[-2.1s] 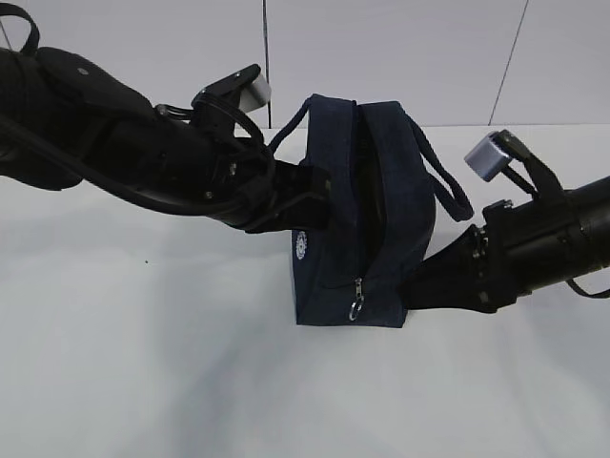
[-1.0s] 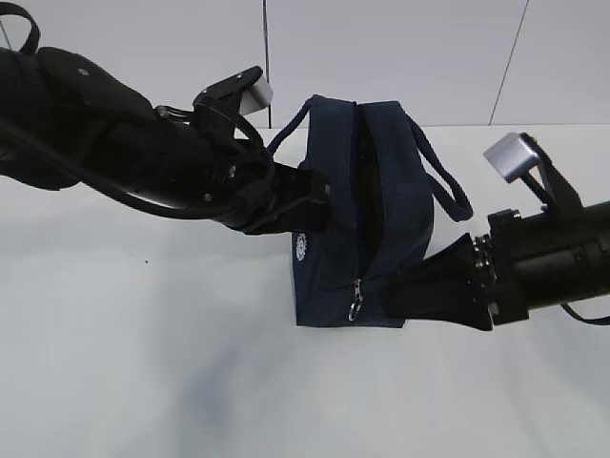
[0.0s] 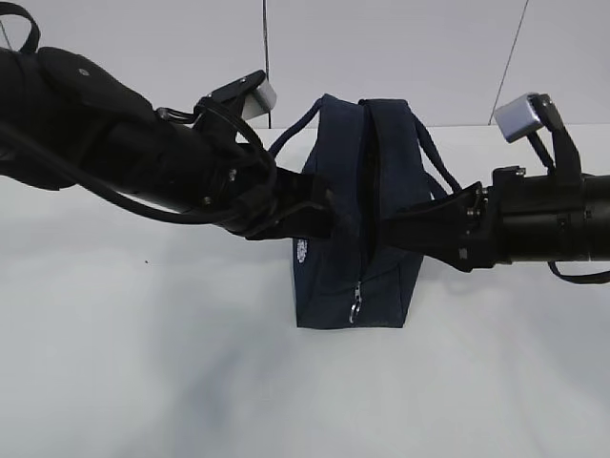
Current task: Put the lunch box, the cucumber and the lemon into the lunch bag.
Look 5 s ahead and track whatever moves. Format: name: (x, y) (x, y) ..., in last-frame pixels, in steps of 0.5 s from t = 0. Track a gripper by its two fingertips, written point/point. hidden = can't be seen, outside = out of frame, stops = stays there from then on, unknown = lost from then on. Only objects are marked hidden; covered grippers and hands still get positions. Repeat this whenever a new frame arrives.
robot's left gripper: (352, 231)/(352, 231) (347, 224)/(347, 224) stops
robot's right gripper: (379, 233)/(391, 222) (384, 207)/(397, 195) (363, 231)/(380, 217) (365, 222)/(384, 211) (364, 251)/(381, 239) (370, 335)/(382, 315) (357, 337)/(370, 317) (356, 345)/(367, 319) (347, 334)/(358, 310) (347, 319)/(359, 295) (336, 327)/(347, 304)

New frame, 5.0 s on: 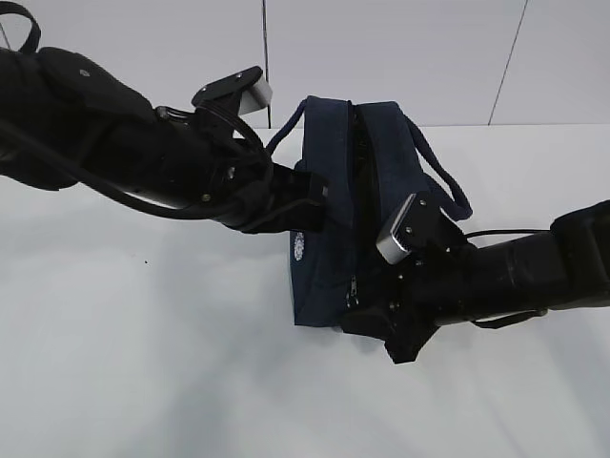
robot's right gripper: (336, 327)/(347, 304) (332, 314)/(343, 291) (328, 326)/(339, 304) (323, 311)/(331, 292) (323, 310)/(330, 296) (324, 309)/(330, 296) (323, 311)/(330, 299) (324, 311)/(329, 299) (324, 311)/(330, 299) (328, 305)/(329, 304) (334, 300)/(334, 300)

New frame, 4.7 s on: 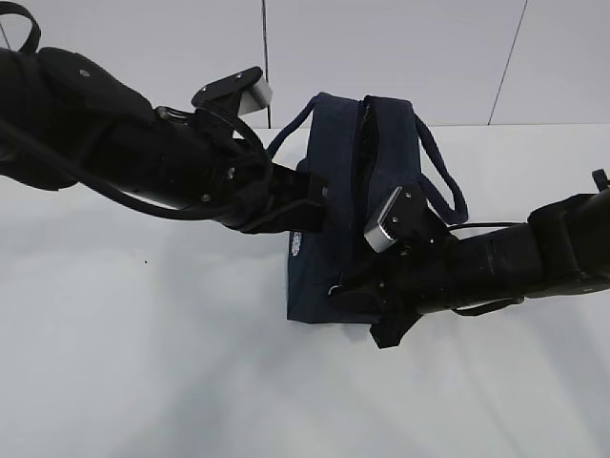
robot's right gripper: (328, 305)/(329, 304) (340, 311)/(340, 311) (344, 296)/(344, 295) (355, 305)/(356, 305) (357, 289)/(357, 289) (361, 284)/(361, 283) (361, 279)/(362, 279) (360, 268)/(360, 267) (357, 255)/(357, 255) (357, 230)/(358, 230) (353, 200)/(353, 199)

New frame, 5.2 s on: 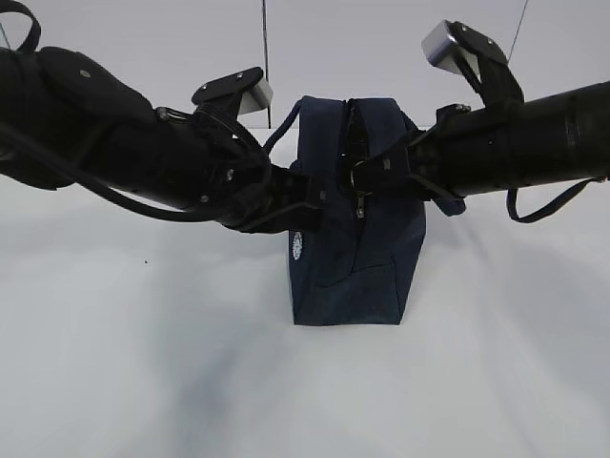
robot's left gripper: (340, 223)/(341, 223) (340, 223)/(341, 223) (340, 223)/(340, 223) (340, 223)/(340, 223) (340, 224)/(341, 224) (341, 222)/(341, 222) (341, 222)/(341, 222) (342, 225)/(342, 225) (341, 225)/(342, 225) (318, 218)/(355, 225) (302, 238)/(338, 251)
robot's right gripper: (350, 181)/(351, 181) (355, 171)/(355, 171) (347, 158)/(347, 158) (343, 154)/(343, 155) (345, 145)/(345, 146) (344, 128)/(345, 128) (345, 135)/(345, 135) (325, 134)/(326, 134) (328, 132)/(329, 132) (329, 127)/(330, 127) (327, 127)/(328, 127)

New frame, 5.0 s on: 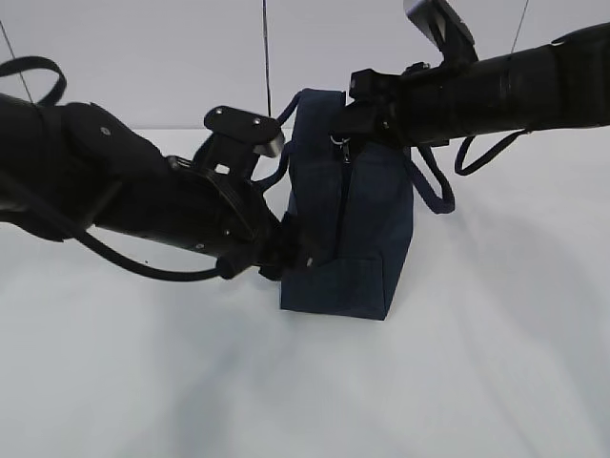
robot's left gripper: (305, 243)/(341, 258) (310, 251)/(342, 266) (312, 258)/(339, 271) (327, 263)/(328, 263) (328, 262)/(329, 262) (329, 263)/(330, 263) (328, 266)/(329, 266) (327, 267)/(327, 268) (325, 270)/(326, 270) (319, 267)/(332, 273) (314, 236)/(345, 250)
robot's right gripper: (327, 127)/(328, 127) (322, 127)/(323, 128) (322, 127)/(322, 128) (321, 128)/(321, 128) (328, 125)/(328, 125) (337, 123)/(337, 123) (345, 120)/(346, 120) (346, 127)/(346, 127) (334, 143)/(334, 144) (334, 147)/(334, 148) (333, 148)/(333, 149)

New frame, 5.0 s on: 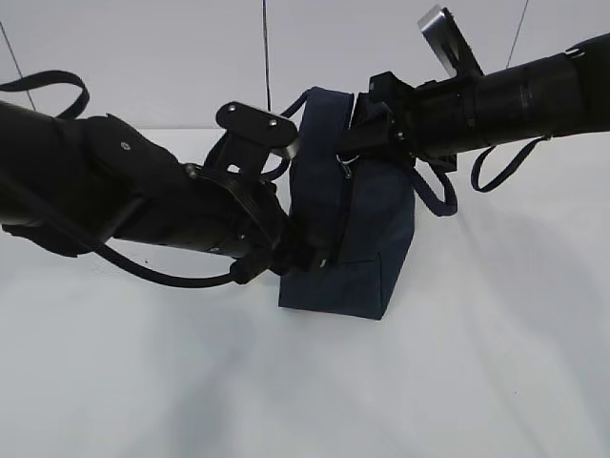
robot's left gripper: (314, 236)/(345, 250) (313, 228)/(345, 242) (321, 211)/(352, 222) (341, 217)/(342, 217) stops
robot's right gripper: (333, 148)/(333, 149) (333, 148)/(333, 149) (331, 150)/(331, 150) (331, 150)/(331, 150) (339, 145)/(339, 146) (349, 145)/(349, 146) (353, 149)/(353, 149) (343, 136)/(343, 136) (351, 144)/(351, 144) (346, 144)/(346, 144) (349, 139)/(349, 139)

